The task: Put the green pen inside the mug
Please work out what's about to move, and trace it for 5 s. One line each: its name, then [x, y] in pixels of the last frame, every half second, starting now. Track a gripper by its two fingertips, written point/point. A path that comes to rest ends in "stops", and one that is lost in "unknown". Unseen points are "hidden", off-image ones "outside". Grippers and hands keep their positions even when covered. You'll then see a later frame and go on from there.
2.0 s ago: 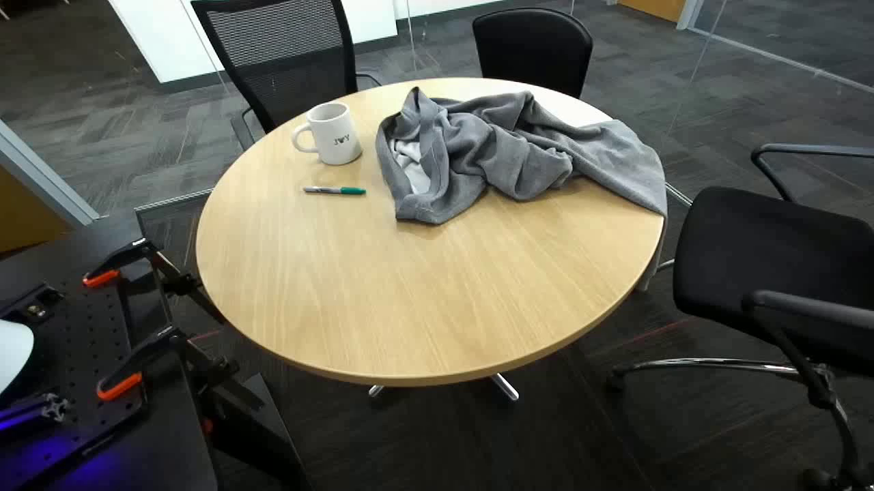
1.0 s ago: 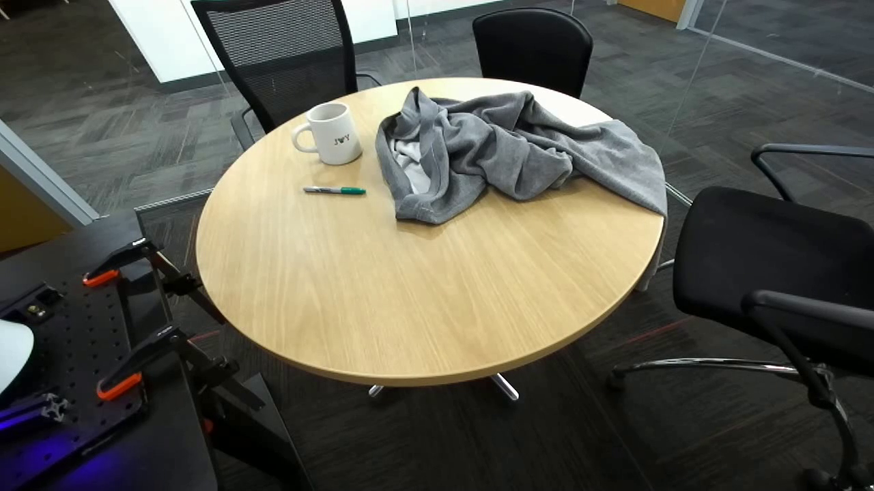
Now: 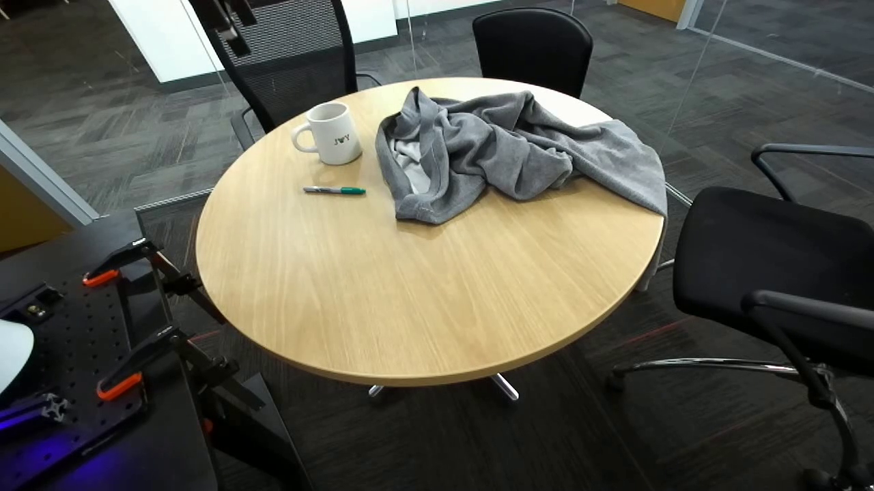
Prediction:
green pen: [335, 191] [335, 191] [335, 191] [335, 191] [335, 191] [335, 191] [335, 191] [335, 189] [336, 182] [329, 159] [300, 116]
gripper: [247, 53]/[252, 25] [280, 101]/[291, 69] [291, 118]/[303, 85] [292, 130]/[305, 98] [298, 165]/[315, 134] [312, 185]/[330, 156] [324, 194]/[341, 166] [335, 197]/[343, 183] [339, 191]/[342, 186] [335, 163]/[337, 159] [306, 121]/[307, 118]

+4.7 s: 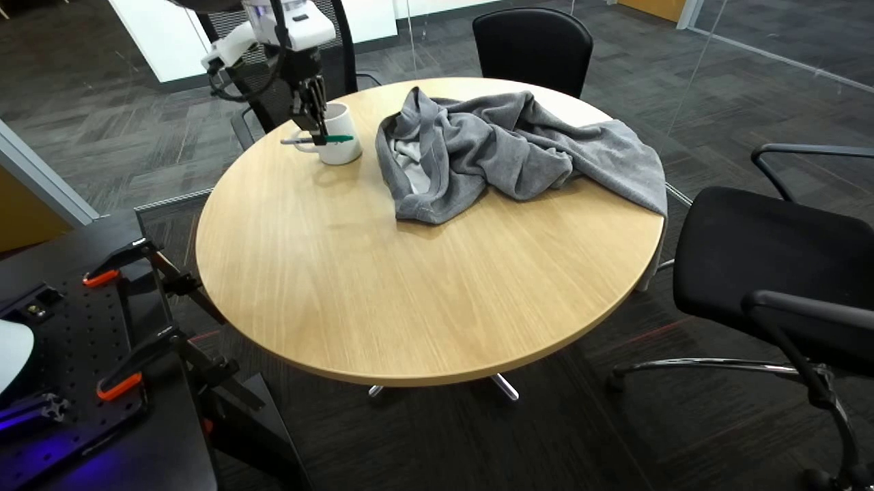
green pen: [317, 139] [285, 96] [282, 84] [281, 75] [275, 70] [264, 71] [257, 72] [258, 67] [268, 62] [284, 61] [298, 65]
gripper: [322, 144]/[324, 140] [293, 101]/[294, 98] [278, 81]/[279, 79] [289, 74]/[287, 71] [289, 71]/[284, 68] [275, 72]/[267, 69] [266, 68]/[257, 66] [263, 61]/[253, 60] [267, 56]/[259, 56] [281, 51]/[275, 53] [299, 58]/[293, 60]

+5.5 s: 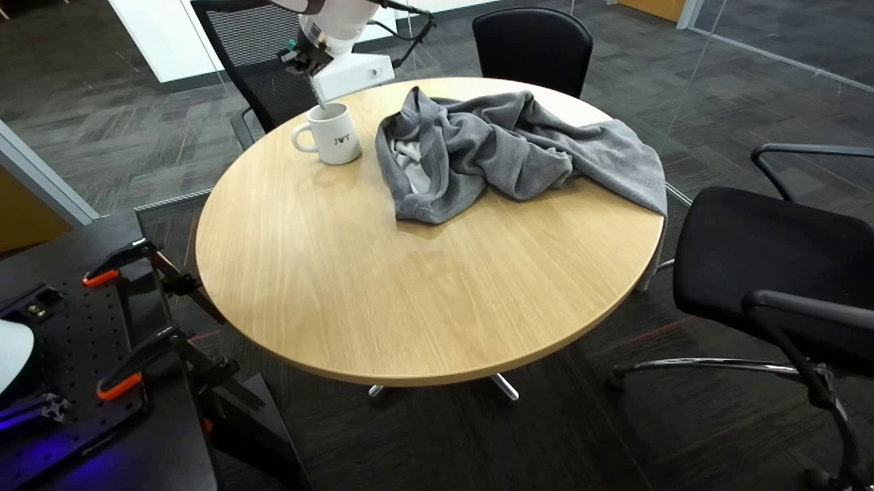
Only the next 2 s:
green pen: [307, 78] [314, 84] [330, 134] stops
gripper: [309, 74]/[303, 76] [314, 82]/[308, 84] [325, 75]/[299, 83] [316, 33]/[278, 51] outside/[247, 22]

